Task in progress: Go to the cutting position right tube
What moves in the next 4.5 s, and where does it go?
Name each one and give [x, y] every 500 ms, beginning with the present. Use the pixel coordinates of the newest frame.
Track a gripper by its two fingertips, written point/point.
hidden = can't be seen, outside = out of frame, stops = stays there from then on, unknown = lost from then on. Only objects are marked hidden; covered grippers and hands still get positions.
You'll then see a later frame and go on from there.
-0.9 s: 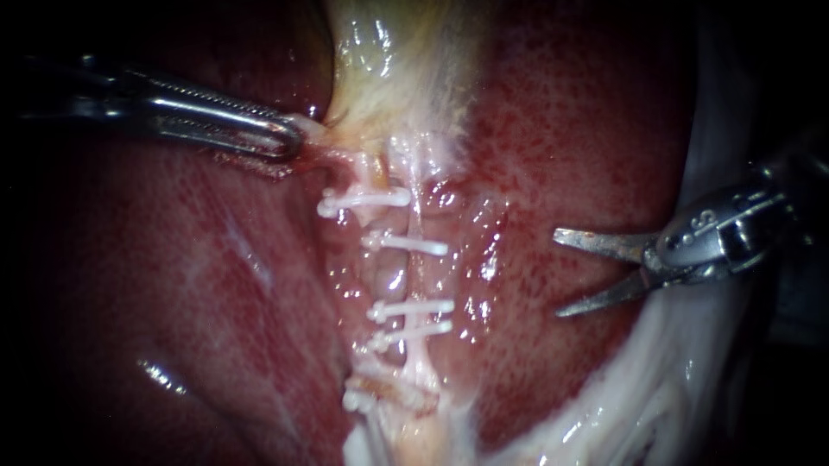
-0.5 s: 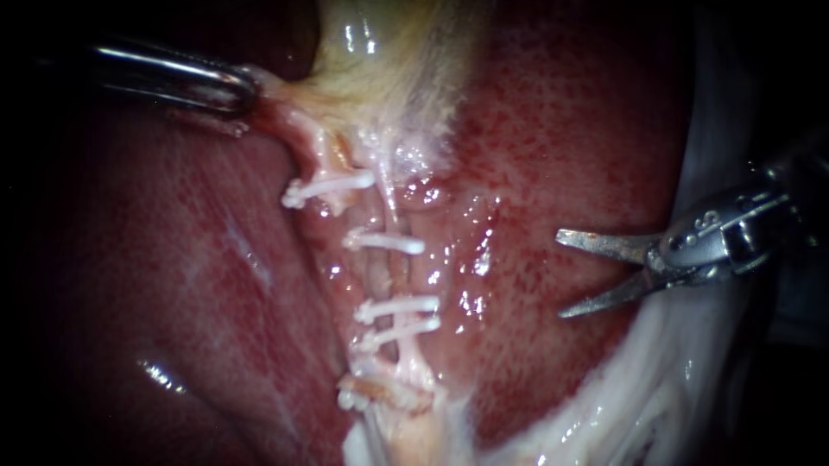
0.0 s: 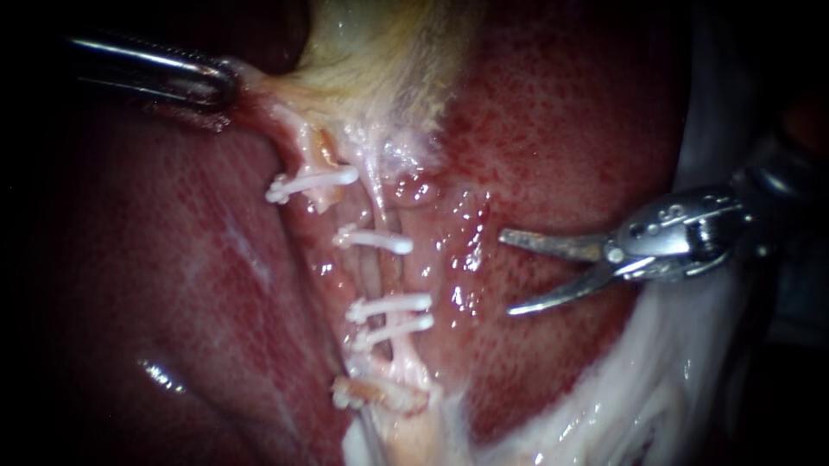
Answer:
thin tissue tube with white clips: [391, 272] [391, 272] [390, 272] [389, 272] [387, 272] [386, 272] [386, 272] [380, 273] stops
right gripper: [500, 236]/[506, 312] [431, 242]/[446, 299] [426, 255]/[443, 307] [403, 256]/[419, 307] [380, 257]/[395, 308] [358, 258]/[370, 308] [350, 261]/[368, 308] [330, 272]/[356, 316] [295, 281]/[323, 321] [285, 281]/[313, 324]

